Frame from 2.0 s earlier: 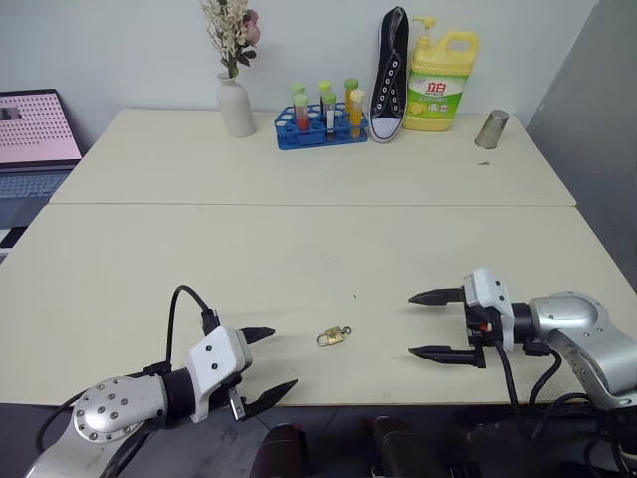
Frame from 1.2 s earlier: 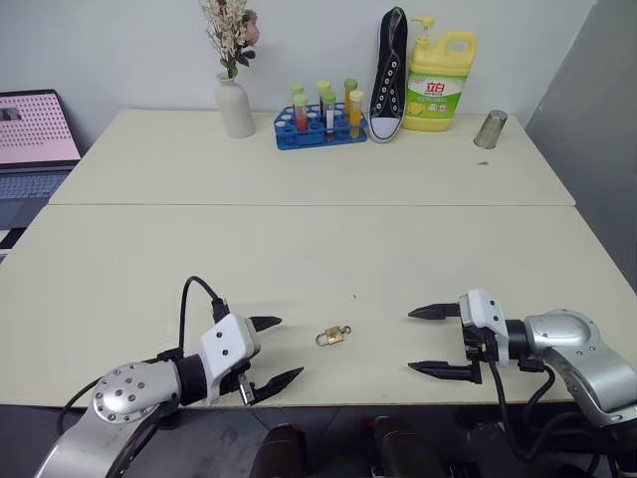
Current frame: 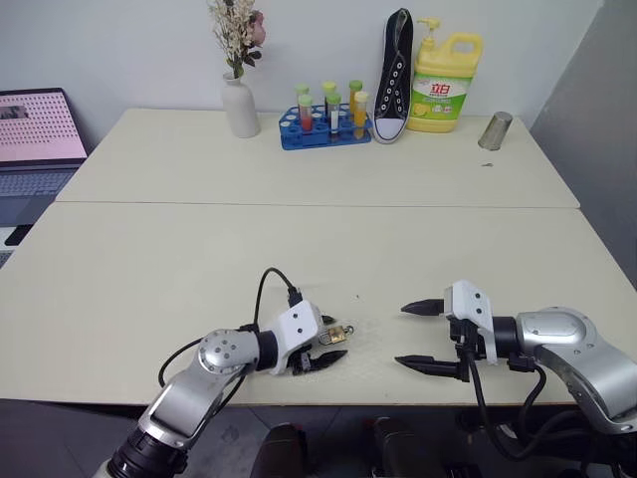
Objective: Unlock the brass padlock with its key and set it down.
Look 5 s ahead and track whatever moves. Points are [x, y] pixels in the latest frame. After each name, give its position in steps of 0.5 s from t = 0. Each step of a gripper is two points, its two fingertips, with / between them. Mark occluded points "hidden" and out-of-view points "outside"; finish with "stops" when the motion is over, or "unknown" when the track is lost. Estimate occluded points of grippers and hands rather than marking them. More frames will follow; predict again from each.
brass padlock: [333, 336] [334, 336] [352, 271] [359, 283] [357, 285] [359, 287] [361, 293] [359, 293] [356, 293] stops
small metal key: [348, 330] [351, 332] [369, 271] [376, 284] [374, 286] [376, 288] [378, 294] [376, 294] [373, 294] stops
left gripper: [336, 320]/[348, 352] [341, 327]/[345, 341] [363, 261]/[358, 276] [370, 272]/[364, 288] [367, 274]/[362, 290] [369, 276]/[364, 292] [370, 284]/[365, 297] [369, 284]/[364, 297] [365, 284]/[360, 297] [365, 281]/[359, 296] [365, 277]/[359, 294]
right gripper: [400, 310]/[394, 358] [401, 306]/[394, 354] [407, 279]/[389, 320] [381, 270]/[368, 305] [377, 277]/[371, 300] [374, 285]/[374, 288] [375, 293]/[375, 296] [373, 293]/[373, 296] [370, 293]/[370, 295] [366, 287]/[363, 298] [363, 279]/[356, 301]

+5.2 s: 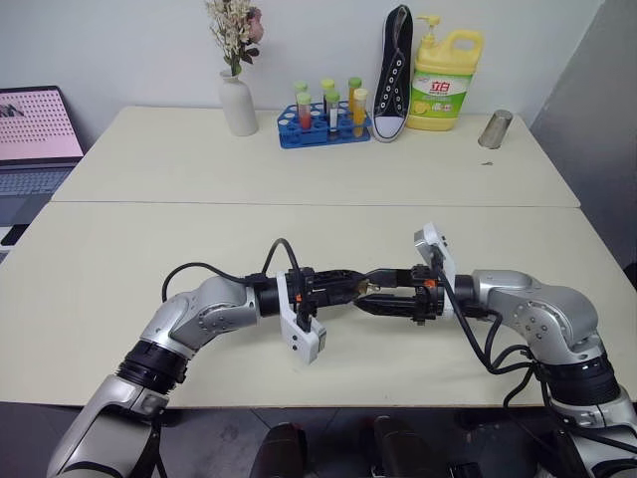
left gripper: [365, 276]/[359, 293] [366, 276]/[360, 293] [363, 273]/[358, 289] [346, 256]/[344, 264] [338, 255]/[338, 259] [347, 267]/[347, 271] [356, 279]/[356, 283] [356, 273]/[356, 277] [356, 270]/[356, 274] [354, 265]/[354, 269] [345, 271]/[347, 289]
right gripper: [362, 276]/[353, 303] [360, 279]/[355, 295] [360, 281]/[357, 289] [366, 275]/[362, 285] [367, 274]/[363, 285] [367, 274]/[363, 285] [366, 275]/[362, 286] [366, 277]/[363, 289] [366, 279]/[363, 290] [366, 279]/[363, 291] [377, 279]/[372, 296]

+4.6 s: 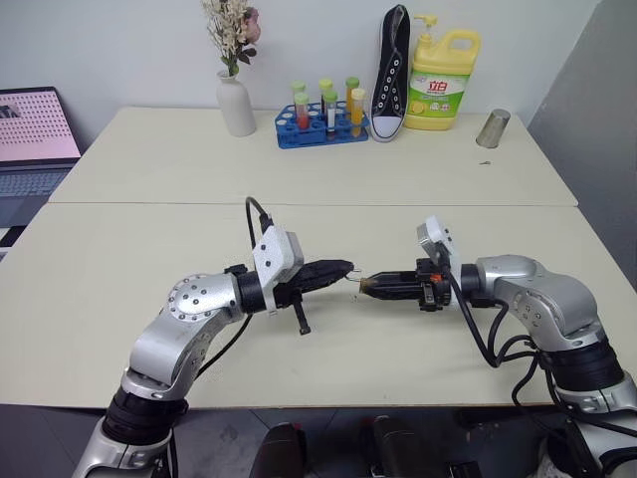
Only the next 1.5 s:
brass padlock: [363, 282] [367, 288] [371, 294] [372, 299]
small metal key: [381, 287] [384, 294] [386, 300] [386, 306]
left gripper: [353, 264]/[353, 268] [343, 273]/[346, 294] [332, 282]/[338, 320] [317, 286]/[326, 337]
right gripper: [366, 279]/[363, 291] [380, 280]/[374, 297] [393, 280]/[385, 304] [408, 283]/[398, 313]

